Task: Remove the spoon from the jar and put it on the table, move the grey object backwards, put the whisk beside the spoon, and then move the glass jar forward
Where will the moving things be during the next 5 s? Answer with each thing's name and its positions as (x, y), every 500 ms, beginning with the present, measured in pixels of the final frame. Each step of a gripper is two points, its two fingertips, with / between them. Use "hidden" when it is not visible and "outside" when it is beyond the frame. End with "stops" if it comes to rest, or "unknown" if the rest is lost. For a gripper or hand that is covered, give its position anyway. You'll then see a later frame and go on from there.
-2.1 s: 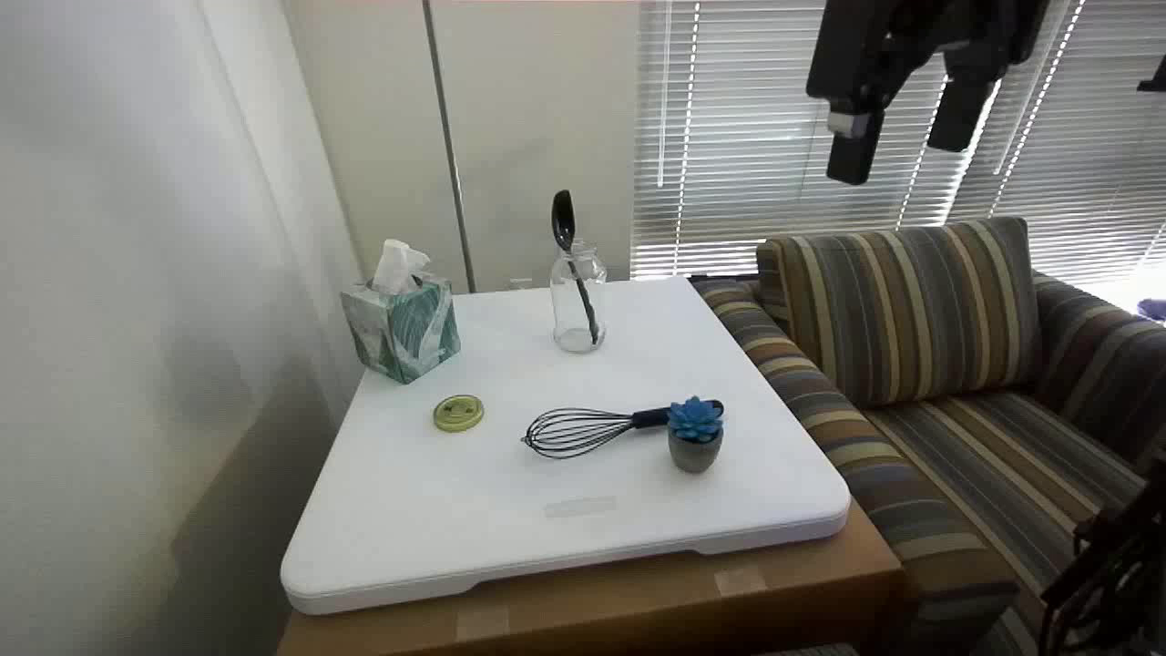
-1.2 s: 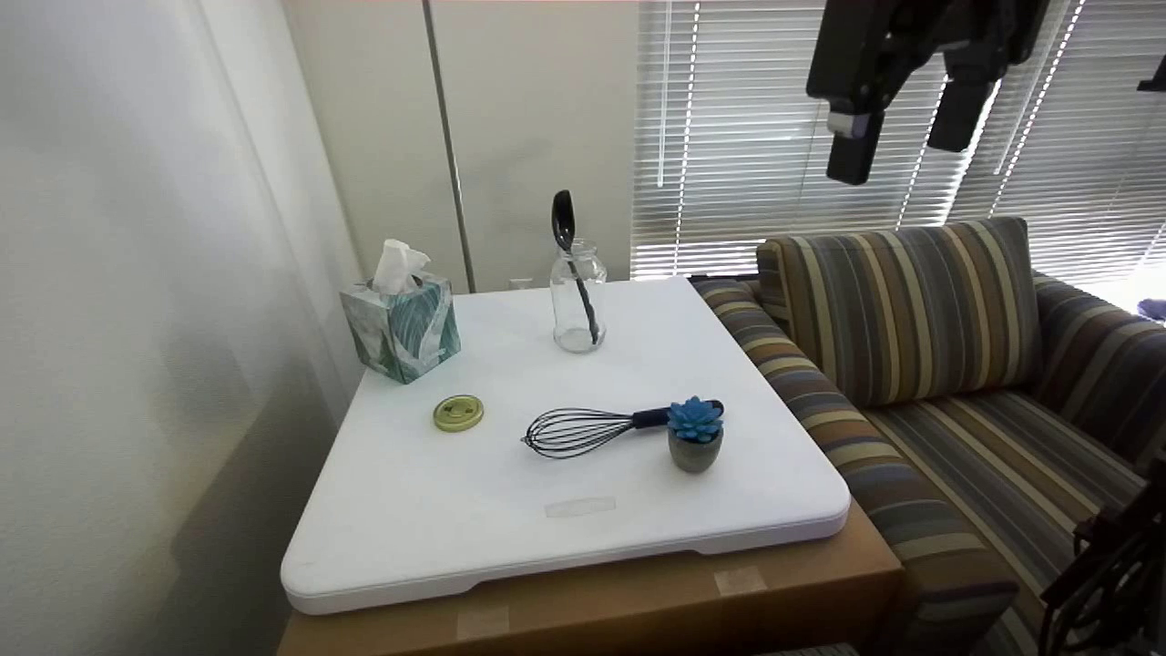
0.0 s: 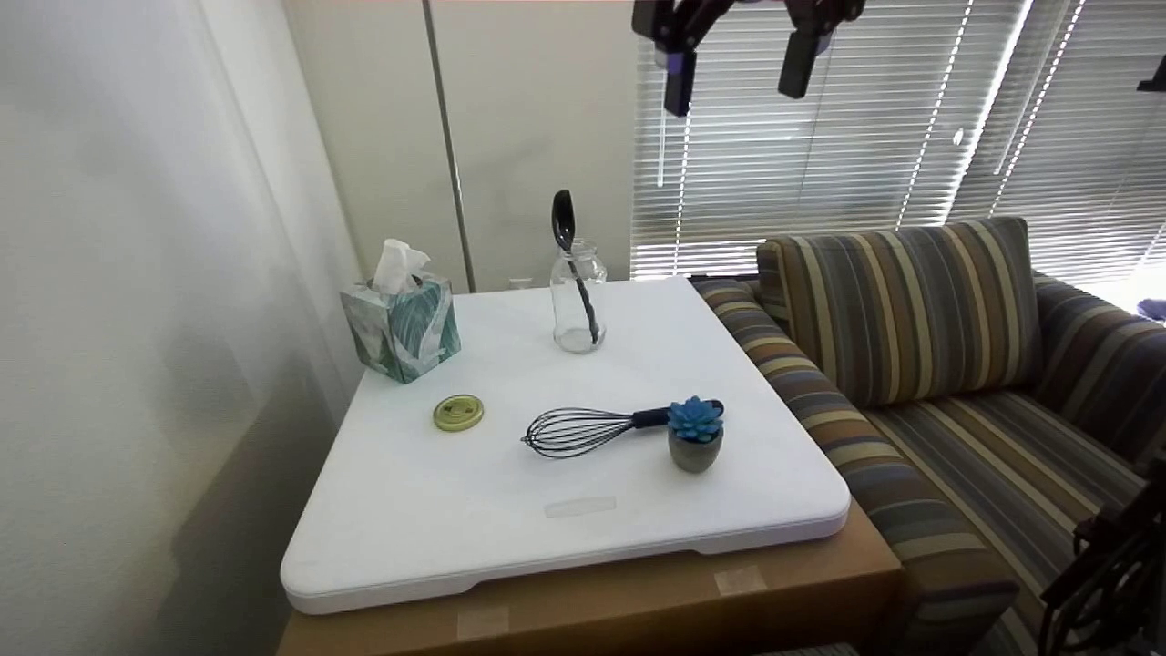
gripper: (782, 96)/(679, 112) (760, 108)/(658, 125) (760, 114)/(664, 127) (737, 124)/(646, 131) (730, 131)/(639, 137) (680, 162)/(603, 162) (681, 176)/(603, 176) (670, 203)/(601, 195) (643, 195)/(583, 182) (623, 178)/(570, 163) (610, 191)/(562, 174)

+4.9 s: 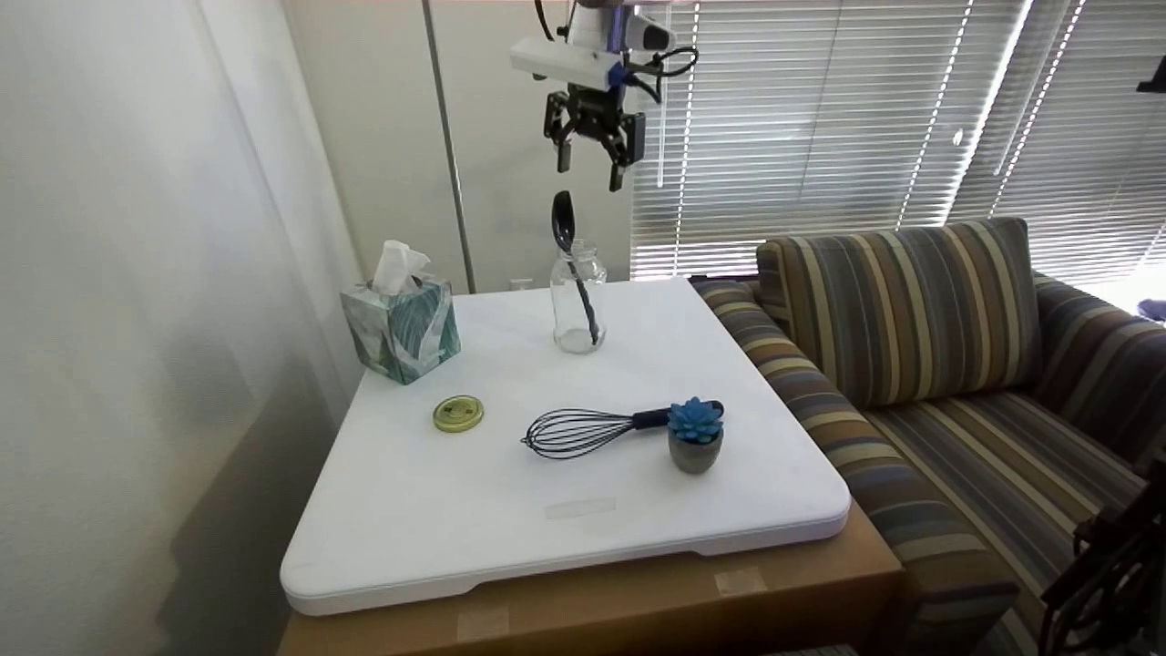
black serving spoon: (574, 264) (574, 264) (574, 264) (575, 263) (578, 257) (581, 251) (566, 225) (548, 193) (536, 152) (554, 104) (644, 105)
gripper: (613, 190)/(565, 173) (591, 201)/(544, 182) (588, 217)/(545, 201) (579, 217)/(558, 208) (566, 210)/(563, 208) (562, 202)/(559, 200) (546, 177)/(543, 175) (530, 136)/(527, 134) (516, 92)/(512, 90) (517, 26)/(513, 24) (608, 35)/(604, 35)

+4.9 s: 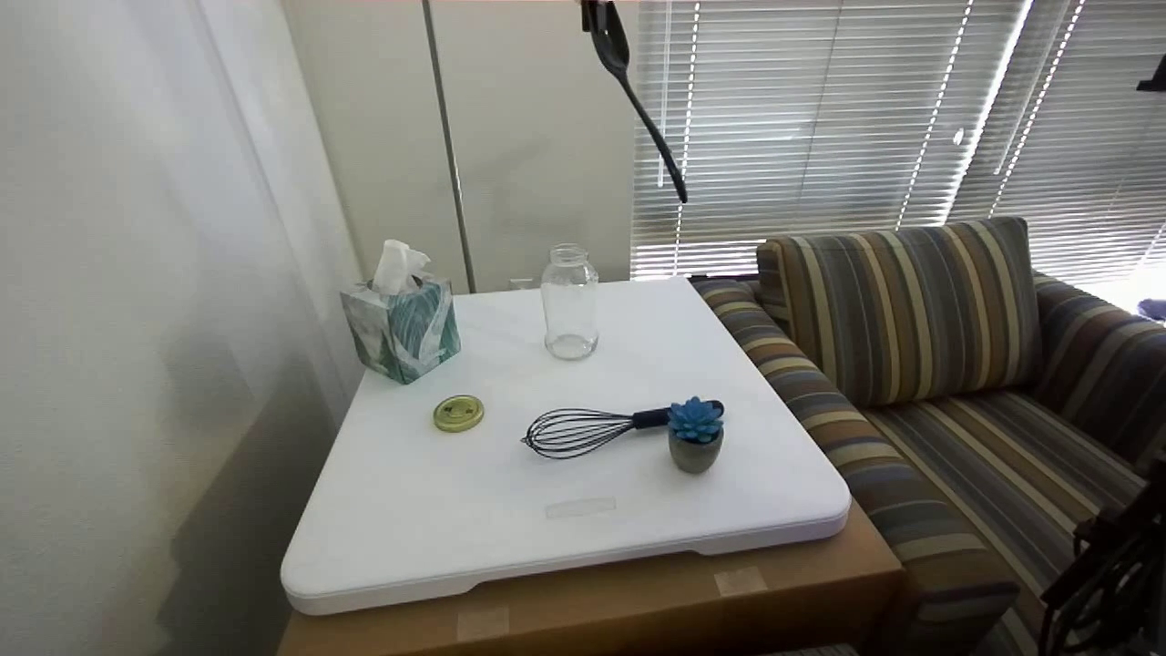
black serving spoon: (636, 95) (698, 170) (734, 233) (728, 276) (723, 280) (717, 270) (705, 262) (717, 293) (732, 322) (767, 333) (776, 352)
gripper: (594, 31)/(590, 31) (668, 101)/(664, 102) (695, 188)/(692, 189) (701, 222)/(699, 223) (696, 225)/(695, 225) (693, 215)/(691, 215) (679, 207)/(677, 206) (696, 239)/(694, 239) (710, 270)/(709, 270) (744, 282)/(742, 282) (743, 301)/(741, 302)

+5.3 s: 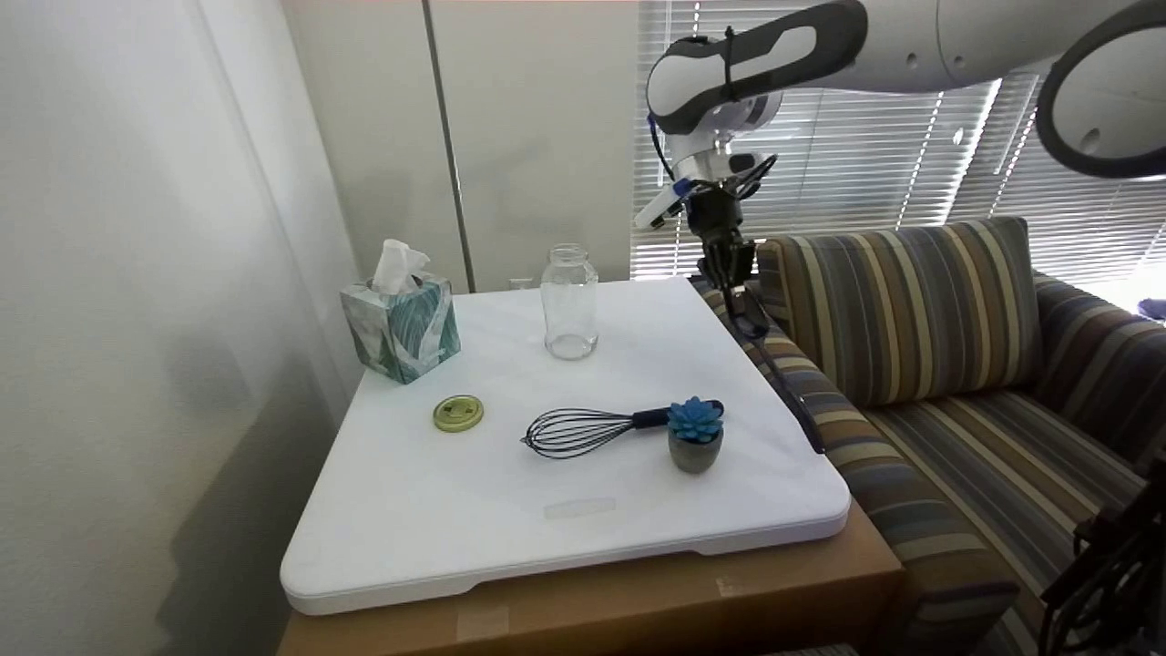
black serving spoon: (772, 366) (790, 388) (803, 407) (804, 419) (794, 427) (771, 429) (754, 431) stops
gripper: (739, 315)/(737, 316) (755, 335)/(753, 336) (775, 356)/(773, 356) (778, 370)/(777, 371) (781, 380)/(780, 381) (775, 383)/(775, 384) (762, 379)/(767, 383) (725, 325)/(745, 339) (712, 264)/(733, 267) (697, 259)/(708, 245) (704, 251)/(712, 233)

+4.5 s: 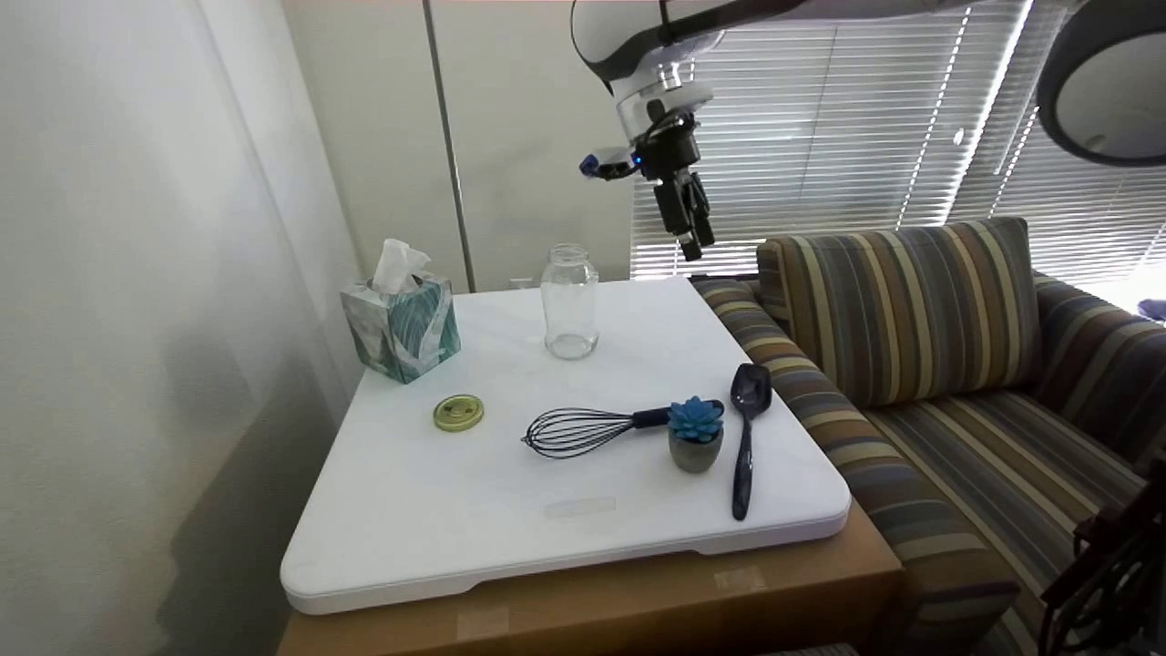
gripper: (696, 260)/(708, 247) (704, 252)/(712, 233) (712, 238)/(729, 220) (715, 188)/(744, 173) (731, 180)/(765, 168) (694, 199)/(739, 200) (652, 295)/(693, 279) (664, 339)/(705, 312) (662, 350)/(708, 321) (673, 304)/(717, 292) (700, 299)/(741, 284)

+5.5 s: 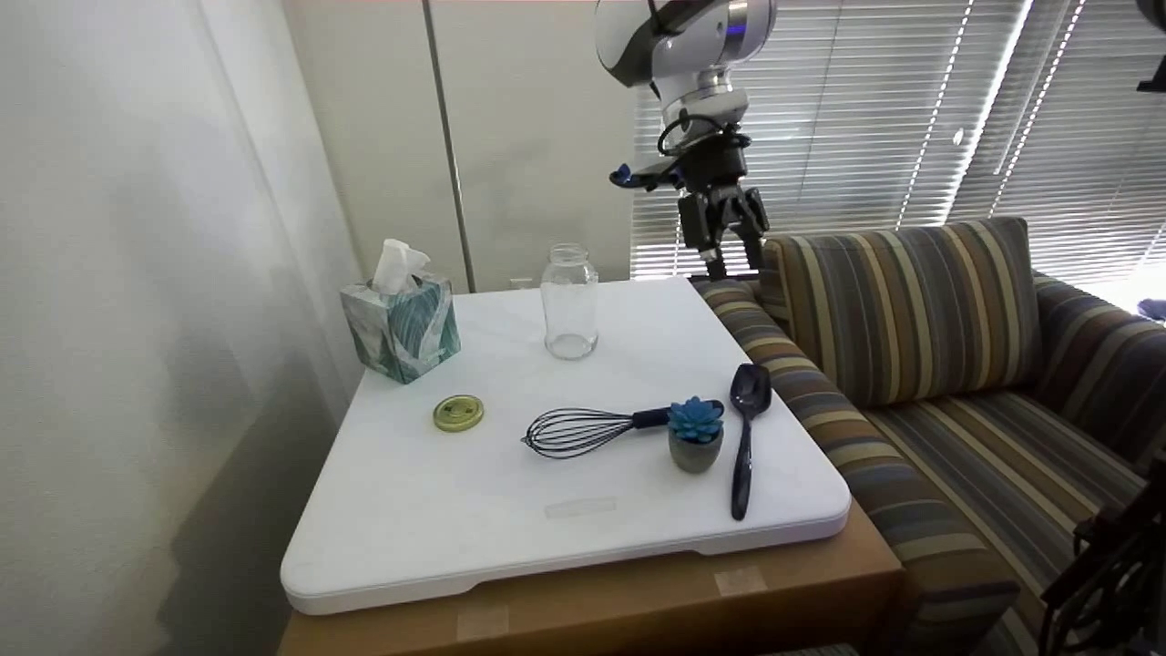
gripper: (722, 281)/(757, 270) (746, 285)/(775, 273) (821, 188)/(838, 205) (746, 257)/(765, 260) (711, 309)/(734, 306) (706, 315)/(731, 315) (661, 347)/(690, 338) (662, 378)/(692, 361) (687, 413)/(711, 388) (698, 447)/(719, 419) (681, 450)/(705, 419)

